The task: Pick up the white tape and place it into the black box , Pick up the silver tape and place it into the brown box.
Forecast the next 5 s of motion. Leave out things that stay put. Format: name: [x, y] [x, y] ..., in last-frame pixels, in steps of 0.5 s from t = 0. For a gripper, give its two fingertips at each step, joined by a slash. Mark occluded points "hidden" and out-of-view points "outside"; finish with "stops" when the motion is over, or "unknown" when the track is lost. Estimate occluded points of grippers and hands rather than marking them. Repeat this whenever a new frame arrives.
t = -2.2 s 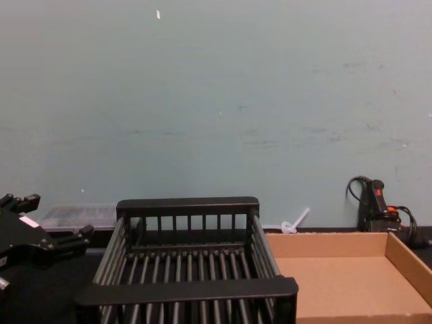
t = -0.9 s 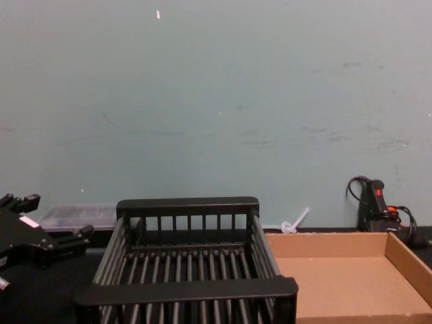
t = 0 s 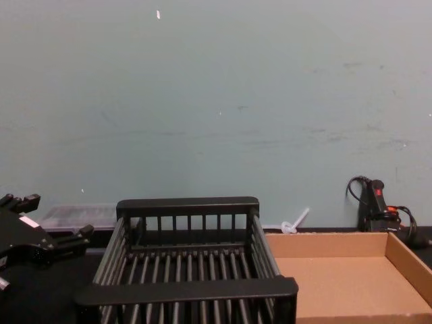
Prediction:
white tape roll: hidden hidden [373, 287] [319, 255] [267, 234] [233, 225] [229, 224] [213, 251] [207, 270] stops
right gripper: outside outside [383, 263]/[392, 257] [329, 232]/[337, 227] [279, 212]/[286, 206] [246, 202]/[253, 198] [242, 202]/[249, 197] [237, 207]/[253, 194] [229, 212]/[260, 189] [225, 214]/[264, 187] [250, 217]/[289, 188]

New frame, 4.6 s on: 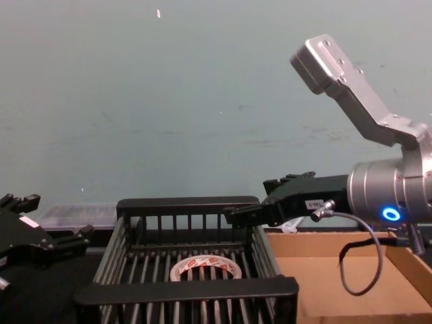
right gripper: [225, 215]/[265, 187] [256, 218]/[295, 188] [296, 246]/[332, 208] [311, 311]/[347, 292] outside outside outside outside outside outside outside

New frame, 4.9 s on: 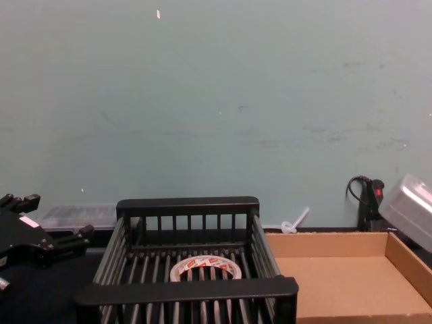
silver tape roll: hidden hidden hidden [363, 278] [363, 262] [365, 274] [369, 298] stops
right gripper: outside outside outside [361, 261]/[371, 253] [363, 247]/[373, 240] [361, 247]/[374, 239] [352, 252]/[381, 234] [347, 255]/[386, 232] [358, 240]/[400, 209] [379, 234]/[419, 197] [396, 255]/[431, 217]

